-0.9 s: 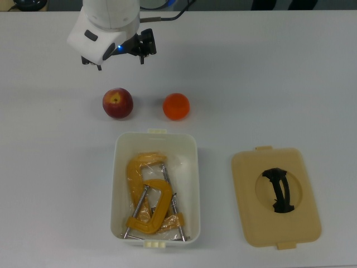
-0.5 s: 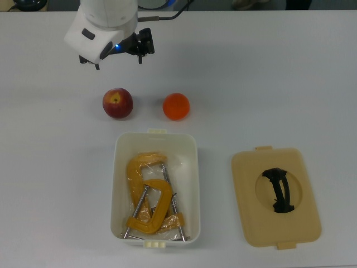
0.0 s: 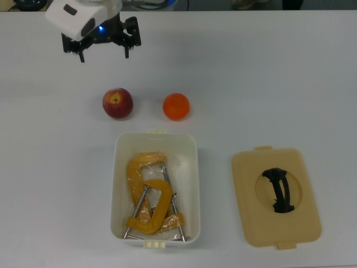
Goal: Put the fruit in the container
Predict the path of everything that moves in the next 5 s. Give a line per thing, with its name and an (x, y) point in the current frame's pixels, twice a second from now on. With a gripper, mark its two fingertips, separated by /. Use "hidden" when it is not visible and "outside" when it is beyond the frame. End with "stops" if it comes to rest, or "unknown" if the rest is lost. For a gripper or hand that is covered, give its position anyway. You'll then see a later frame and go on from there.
red apple: (118, 103) (118, 103) (118, 103) (119, 105) (119, 105) (129, 103) (143, 132) (140, 161) (140, 168) stops
gripper: (84, 58)/(124, 55) (97, 80)/(132, 76) (100, 98)/(131, 92) (102, 102)/(129, 96) (103, 100)/(133, 95) (107, 101)/(144, 100) (128, 132)/(164, 130) (125, 127)/(165, 126) (133, 81)/(169, 75) (155, 83)/(185, 74) (152, 100)/(180, 92)

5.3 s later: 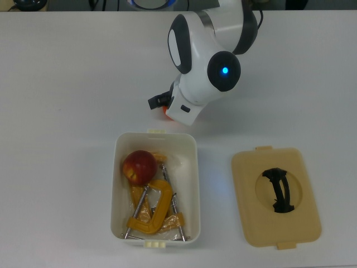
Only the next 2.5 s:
orange fruit: (176, 107) (177, 110) (172, 127) (171, 150) (179, 167) (179, 167)
gripper: (157, 105)/(185, 97) (162, 107)/(184, 101) (160, 109)/(188, 105) (150, 139)/(183, 139) (131, 112)/(168, 111) (112, 97)/(150, 95)

